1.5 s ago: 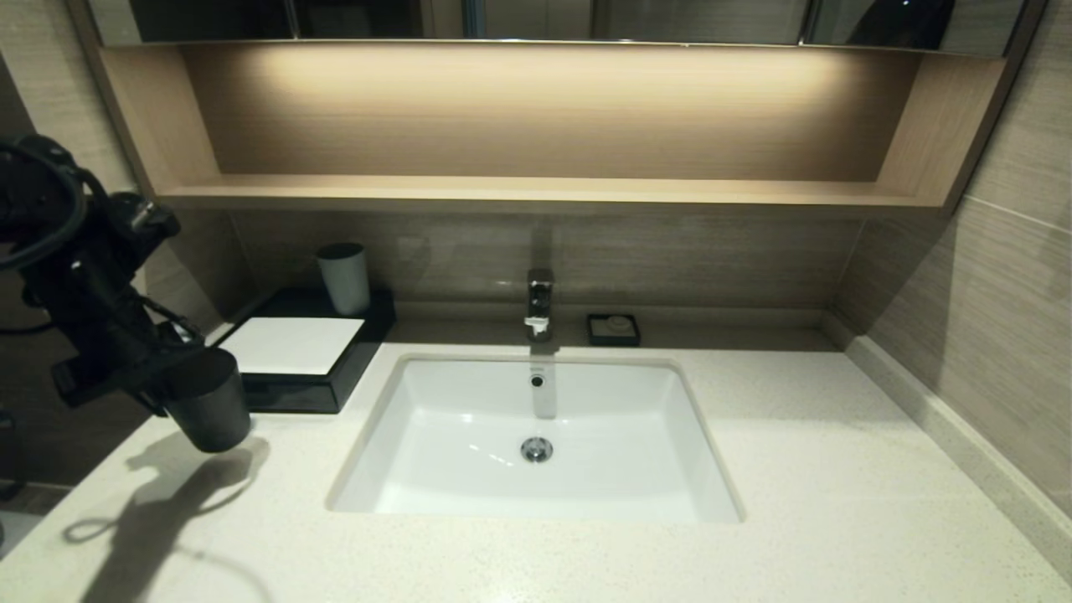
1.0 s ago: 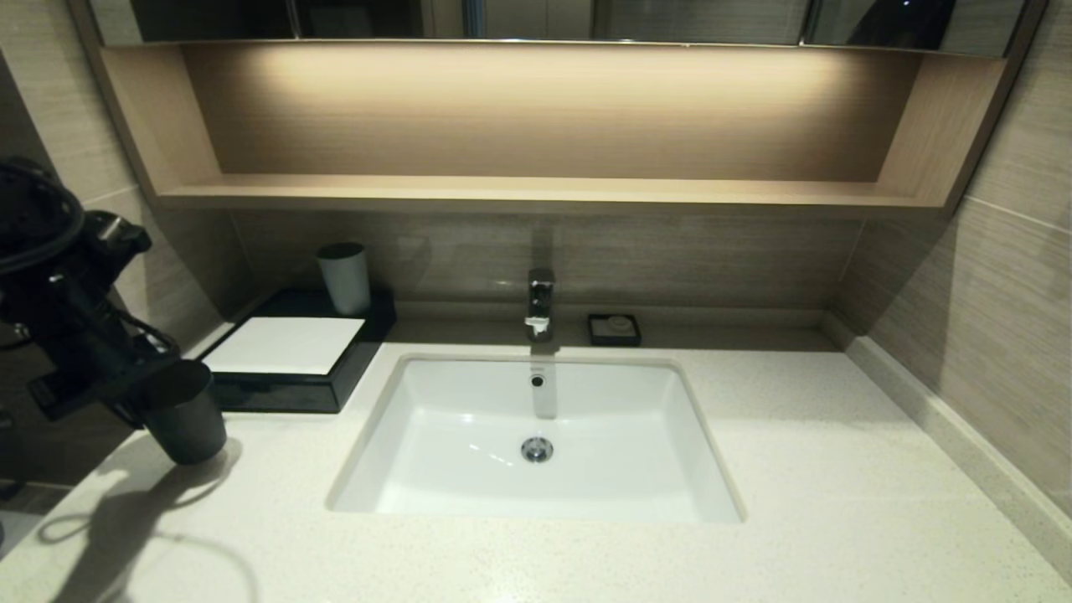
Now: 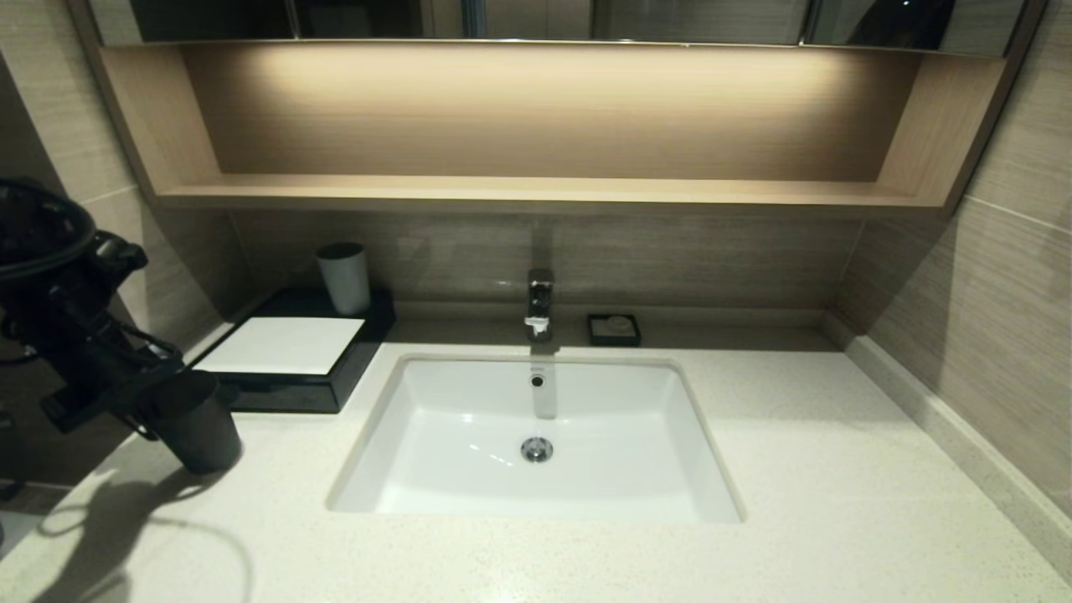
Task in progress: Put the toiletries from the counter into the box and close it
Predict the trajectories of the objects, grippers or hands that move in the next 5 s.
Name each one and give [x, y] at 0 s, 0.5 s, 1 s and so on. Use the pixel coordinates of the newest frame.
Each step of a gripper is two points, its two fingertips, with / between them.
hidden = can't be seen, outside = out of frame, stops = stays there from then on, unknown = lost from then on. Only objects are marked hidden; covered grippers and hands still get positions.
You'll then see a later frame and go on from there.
robot's left gripper: [156, 437]/[160, 435] [157, 444]/[160, 442] [137, 456]/[181, 429] [107, 451]/[187, 403] [57, 400]/[162, 349] [73, 413]/[90, 408] [105, 423]/[108, 422] [107, 456]/[109, 455] [106, 475]/[108, 475] [116, 484]/[118, 484] [124, 502]/[126, 502]

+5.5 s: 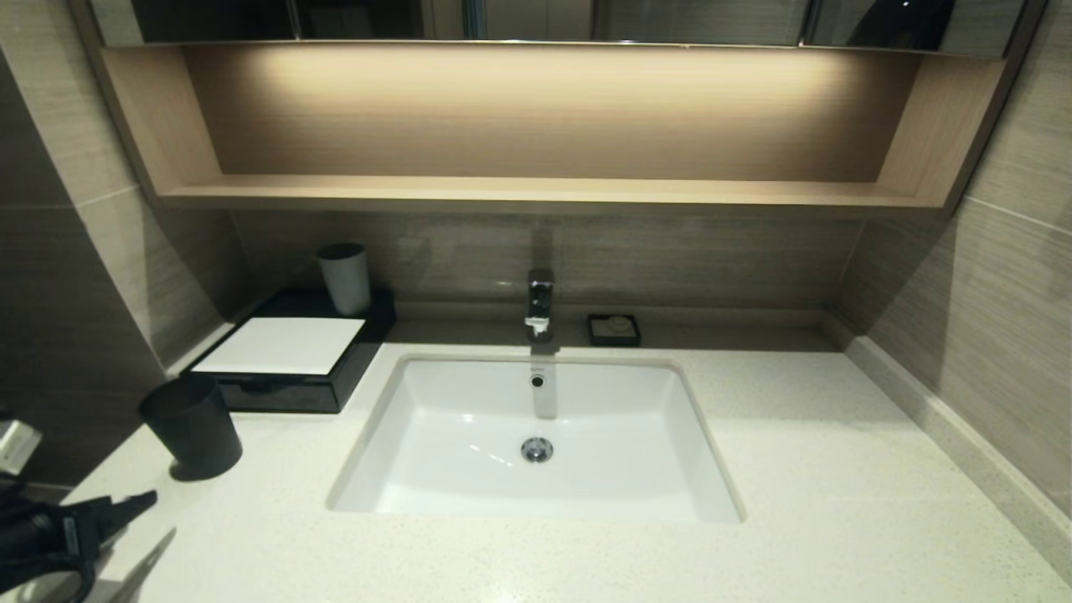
robot's left gripper: [110, 506]/[157, 502] [127, 492]/[192, 491] [133, 471]/[205, 470] [157, 466]/[229, 464] [157, 450]/[230, 450] [170, 452]/[241, 451] [170, 446]/[243, 445] [176, 449]/[248, 449] [180, 446]/[252, 445] stops

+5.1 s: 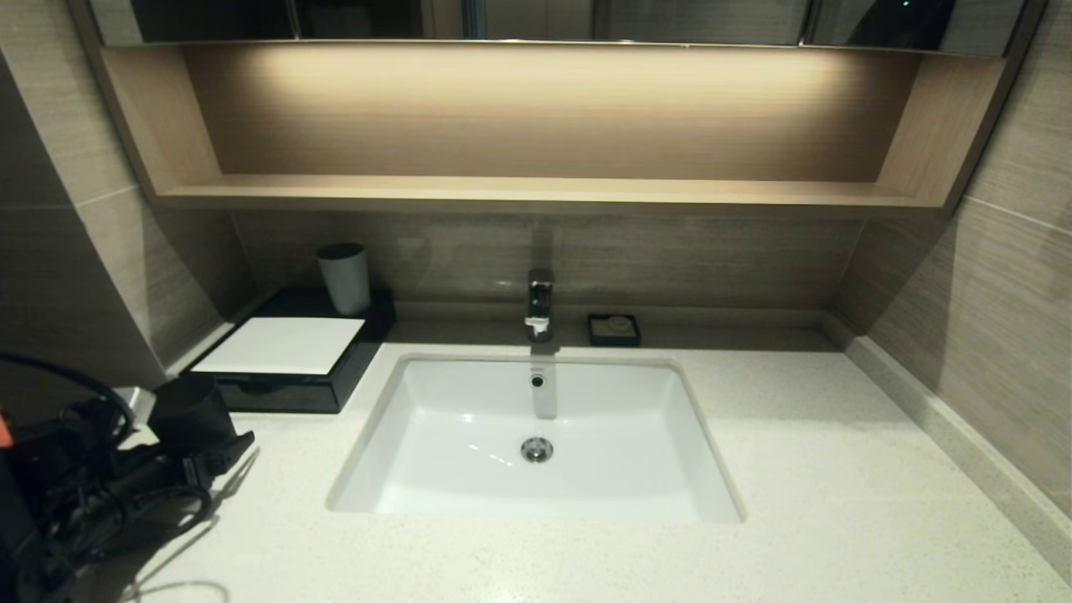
black cup: [196, 427] [196, 427] [196, 427] [196, 427] [196, 427] [197, 426] [198, 425] [190, 412] [169, 381] [147, 341] [159, 301]
robot's left gripper: [184, 442]/[255, 439] [186, 447]/[257, 444] [190, 459]/[260, 455] [189, 456]/[259, 452] [190, 447]/[260, 444] [190, 443]/[260, 441] [204, 441]/[247, 440] [200, 433]/[243, 431] [176, 403]/[223, 401] [152, 364]/[201, 360] [164, 327]/[211, 324]

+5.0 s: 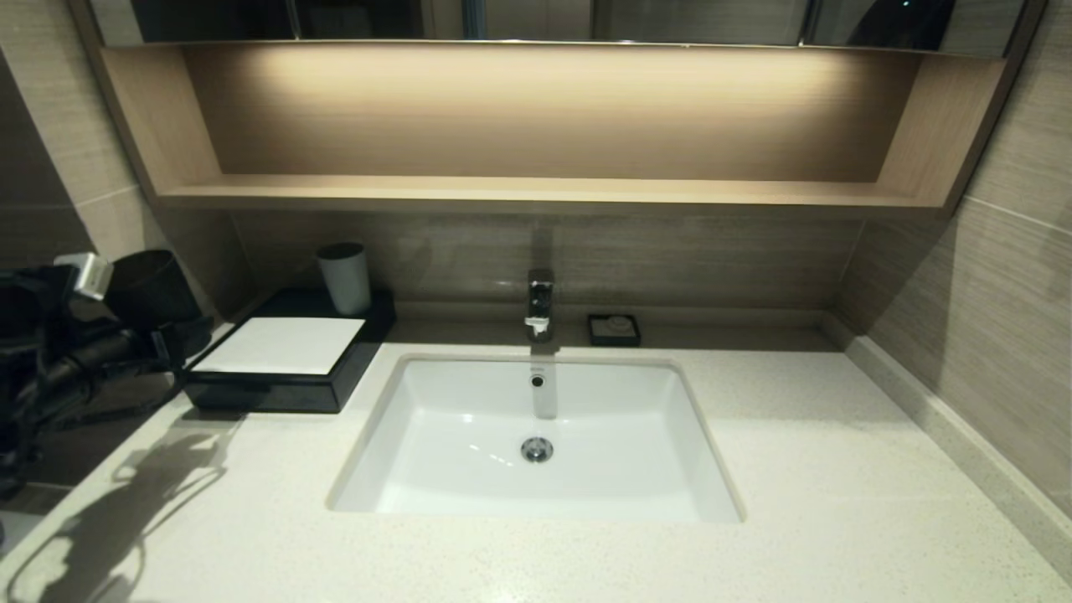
black cup: [159, 301] [194, 283] [210, 288] [220, 292] [224, 292] [229, 289] [234, 288] [240, 285] [244, 284] [249, 281] [253, 281]
robot's left gripper: [164, 327]/[211, 324] [198, 306]/[242, 303] [211, 314]/[253, 311] [220, 316]/[261, 313] [222, 314]/[263, 311] [228, 310]/[268, 308] [235, 308]/[273, 306] [239, 304]/[277, 302] [242, 303]/[280, 302] [248, 299]/[284, 298] [254, 300]/[289, 299]

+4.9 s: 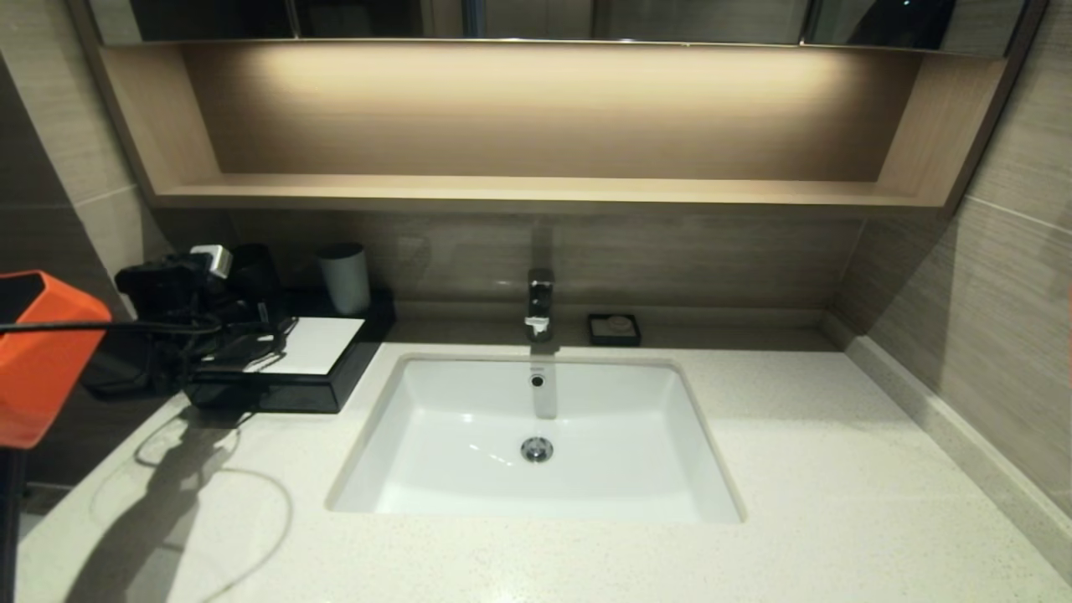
black cup: [253, 281] [256, 280] [258, 276] [263, 273] [268, 273] [272, 273] [274, 274] stops
robot's left gripper: [253, 301]/[289, 299] [256, 299]/[291, 297] [258, 294]/[293, 292] [260, 287]/[295, 285] [268, 289]/[302, 288] [270, 286]/[304, 284] [272, 289]/[305, 288] [272, 290]/[306, 288] [264, 287]/[311, 284] [257, 277]/[311, 273] [246, 284]/[304, 278]

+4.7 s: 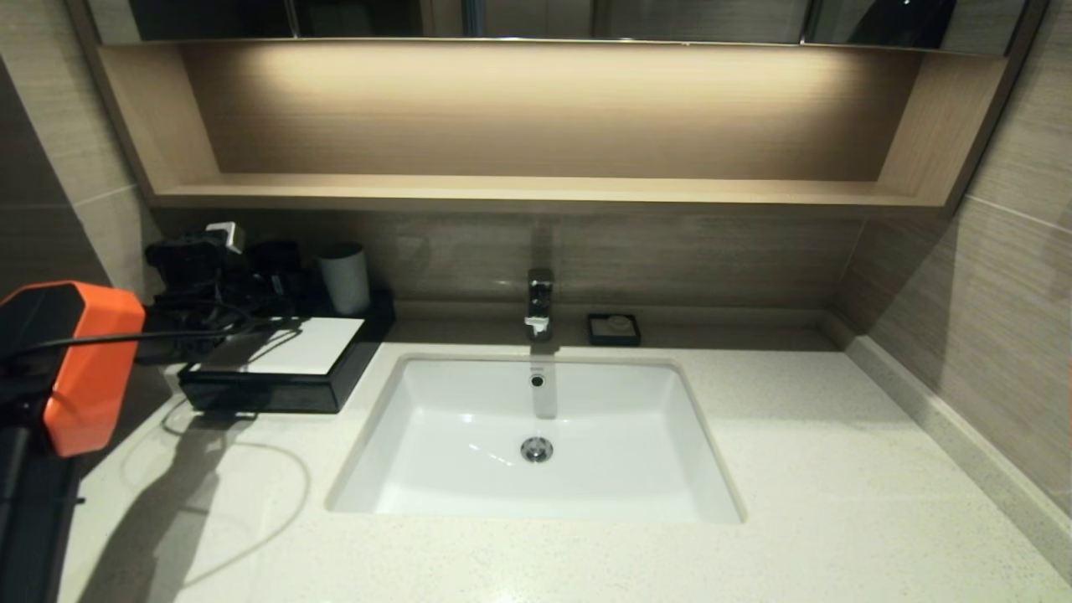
robot's left gripper: [254, 277]/[309, 272] [241, 289]/[300, 282] [243, 296]/[278, 292] [253, 296]/[254, 296] [257, 304]/[259, 304] [261, 303]/[263, 302] [268, 304]/[269, 303] [273, 303]/[274, 302] [278, 305]/[279, 304] [273, 301]/[274, 301] [240, 300]/[241, 300]

